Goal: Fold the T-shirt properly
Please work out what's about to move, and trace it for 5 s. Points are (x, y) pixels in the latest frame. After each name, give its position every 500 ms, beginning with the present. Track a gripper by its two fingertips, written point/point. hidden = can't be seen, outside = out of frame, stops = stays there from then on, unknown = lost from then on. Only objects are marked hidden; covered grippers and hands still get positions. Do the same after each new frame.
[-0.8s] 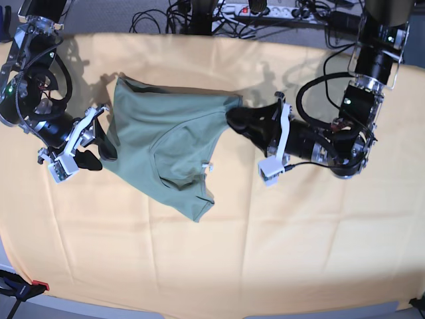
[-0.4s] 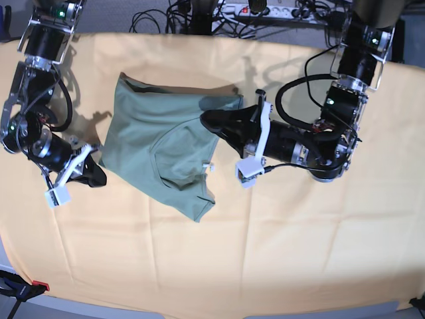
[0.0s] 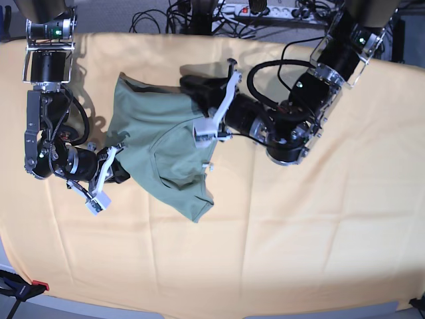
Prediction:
green T-shirt: (167, 140) (161, 142) (159, 142) (162, 139) (164, 137) (168, 134) (172, 126) stops
robot's left gripper: (185, 84)/(185, 84) (198, 111)/(198, 111) (202, 128)/(202, 128) (194, 169)/(194, 169) (199, 174)/(199, 173) (230, 181)/(230, 180) (237, 182)/(237, 182) (237, 179)/(237, 179) (236, 156)/(236, 156) (279, 116)/(279, 116) (312, 44)/(312, 44)
robot's right gripper: (130, 182)/(129, 182) (123, 172)/(122, 173) (120, 154)/(119, 154) (124, 138)/(123, 139) (113, 145)/(113, 146) (117, 139)/(116, 139) (136, 104)/(136, 104) (117, 130)/(116, 130) (67, 124)/(67, 124) (46, 85)/(46, 85) (44, 28)/(43, 29)

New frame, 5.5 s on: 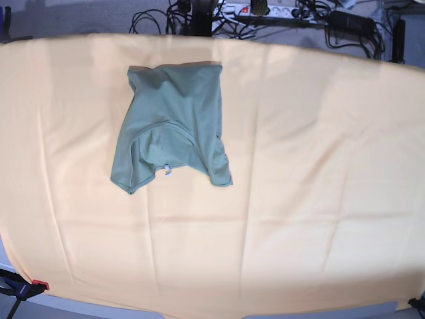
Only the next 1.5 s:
robot's left gripper: outside outside outside (265, 4)/(264, 4)

